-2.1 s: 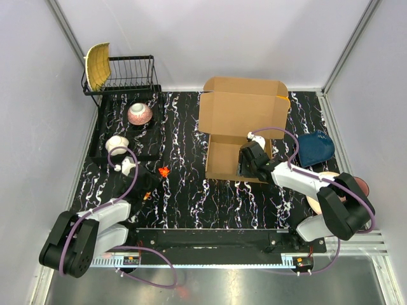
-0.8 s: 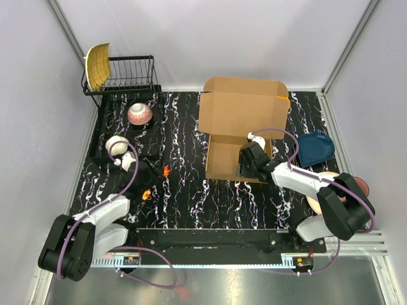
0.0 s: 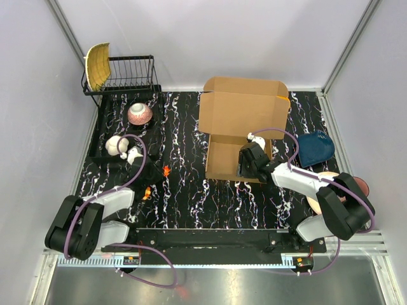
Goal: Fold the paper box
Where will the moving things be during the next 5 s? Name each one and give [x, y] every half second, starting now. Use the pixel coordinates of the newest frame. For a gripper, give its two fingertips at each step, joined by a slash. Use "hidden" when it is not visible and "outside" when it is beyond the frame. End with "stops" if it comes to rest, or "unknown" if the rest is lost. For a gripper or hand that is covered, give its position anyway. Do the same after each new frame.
small orange leaf toy: [165, 171] [166, 170] [162, 170] [168, 171] hidden hidden hidden hidden [174, 158] [187, 149] [229, 144]
robot's left gripper: [159, 172]/[162, 169] [161, 169]/[161, 169] [160, 164]/[160, 164] [156, 169]/[160, 165] [166, 170]/[176, 166] [168, 169]/[176, 166] [171, 168]/[173, 168] [173, 168]/[173, 168] [173, 159]/[173, 159] [185, 151]/[185, 151] [229, 143]/[229, 143]
robot's right gripper: [238, 171]/[248, 172] [238, 171]/[248, 172] [238, 171]/[248, 172] [238, 171]/[248, 172] [238, 171]/[247, 172] [238, 172]/[247, 172] [238, 172]/[247, 172] [238, 172]/[247, 172] [239, 170]/[248, 171] [240, 162]/[249, 163] [252, 136]/[262, 137]

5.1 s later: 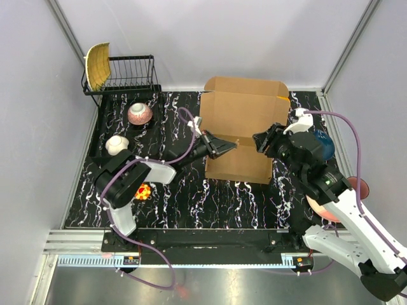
small orange leaf toy: [237, 144] [243, 145] [243, 146] [242, 145] [242, 144] [242, 145] [242, 145] [242, 147] [243, 147] [248, 147] [253, 142]
robot's left gripper: [235, 143]/[235, 143] [245, 142]/[245, 141] [241, 144]/[241, 144] [240, 144]/[241, 143] [241, 143]/[241, 142] [241, 145]/[242, 145] [241, 145]/[241, 145] [242, 145]/[242, 145] [242, 146]/[242, 145] [238, 145]/[239, 141] [202, 142]/[203, 141]
robot's right gripper: [254, 135]/[265, 137] [257, 144]/[268, 145] [253, 150]/[265, 152] [243, 145]/[253, 147] [242, 146]/[250, 147] [243, 143]/[248, 144] [244, 144]/[248, 145] [246, 147]/[250, 147] [247, 148]/[247, 148] [252, 145]/[252, 145] [255, 145]/[255, 145]

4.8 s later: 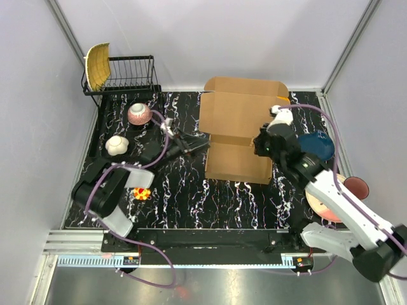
small orange leaf toy: [253, 142] hidden hidden [237, 159] stops
robot's left gripper: [210, 144]/[210, 140] [187, 141]/[192, 143] [159, 153]/[167, 151] [156, 157]/[165, 155] [165, 155]/[176, 151] [166, 140]/[185, 136] [177, 105]/[192, 104] [192, 95]/[203, 98] [198, 93]/[205, 95] [202, 96]/[206, 97] [206, 100]/[206, 100]
robot's right gripper: [255, 140]/[255, 140] [252, 147]/[252, 147] [242, 149]/[242, 149] [237, 151]/[243, 146] [270, 130]/[283, 132] [273, 151]/[289, 158] [273, 128]/[287, 137] [271, 130]/[284, 137] [270, 134]/[283, 141] stops

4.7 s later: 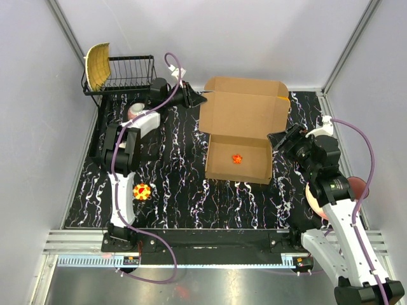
brown cardboard box: [242, 129] [241, 129] [240, 128] [240, 129] [240, 129] [240, 129] [237, 132] [228, 141] [225, 146] [226, 151] [228, 161]
small orange leaf toy: [237, 159] [237, 159] [237, 159] [237, 159] [237, 159] [237, 159] [234, 162] [224, 170] [221, 173] [222, 177] [223, 174]
robot's left gripper: [204, 98]/[206, 98] [203, 102]/[203, 102] [200, 105]/[200, 105] [200, 105]/[200, 105] [200, 105]/[200, 105] [200, 105]/[200, 105] [199, 104]/[199, 104] [194, 114]/[194, 114] [192, 124]/[192, 124] [192, 132]/[192, 132] [195, 148]/[195, 148]
robot's right gripper: [270, 135]/[283, 142] [274, 132]/[289, 140] [280, 111]/[296, 116] [287, 104]/[296, 108] [276, 98]/[283, 100] [277, 102]/[279, 103] [273, 106]/[273, 106] [266, 119]/[266, 119] [260, 123]/[260, 123] [260, 129]/[260, 129] [260, 146]/[260, 146]

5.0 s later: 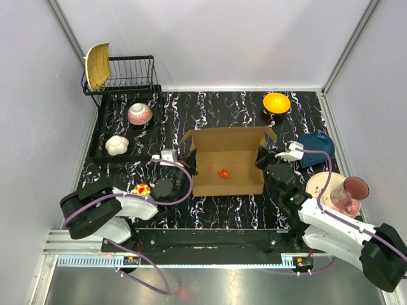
brown cardboard box: [228, 161] [228, 168] [227, 173] [226, 174] [225, 175] [225, 176] [225, 181] [225, 182] [223, 182] [224, 181] [220, 172]
robot's left gripper: [195, 149]/[195, 149] [198, 173]/[198, 173] [193, 175]/[193, 175] [193, 178]/[194, 178] [182, 187]/[194, 189] [167, 186]/[181, 188] [177, 180]/[193, 182] [187, 186]/[202, 188] [171, 171]/[189, 168] [186, 177]/[199, 176] [189, 171]/[197, 171]
robot's right gripper: [260, 147]/[260, 147] [260, 166]/[265, 168] [253, 171]/[266, 172] [265, 169]/[275, 169] [234, 175]/[242, 174] [231, 174]/[240, 173] [230, 186]/[237, 187] [235, 182]/[245, 183] [250, 173]/[267, 177] [245, 180]/[257, 183] [242, 172]/[250, 174]

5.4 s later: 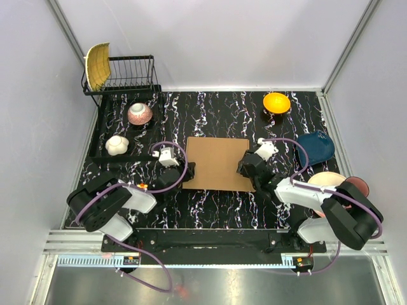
brown cardboard box: [218, 164] [219, 174] [219, 174] [219, 174] [219, 174] [220, 171] [219, 169] [218, 166] [218, 166] [219, 167] [219, 170]
robot's left gripper: [187, 165]/[195, 163] [183, 165]/[196, 164] [173, 173]/[174, 173] [179, 173]/[180, 173] [184, 174]/[184, 174] [185, 171]/[185, 171] [183, 169]/[183, 169] [182, 171]/[182, 171] [181, 163]/[181, 163] [182, 163]/[182, 163] [178, 166]/[180, 165]
robot's right gripper: [240, 164]/[248, 166] [239, 167]/[256, 171] [263, 176]/[263, 176] [255, 179]/[255, 179] [254, 180]/[254, 180] [255, 178]/[255, 178] [256, 172]/[256, 172] [256, 165]/[256, 165] [257, 163]/[257, 163] [256, 167]/[256, 167] [258, 172]/[258, 172]

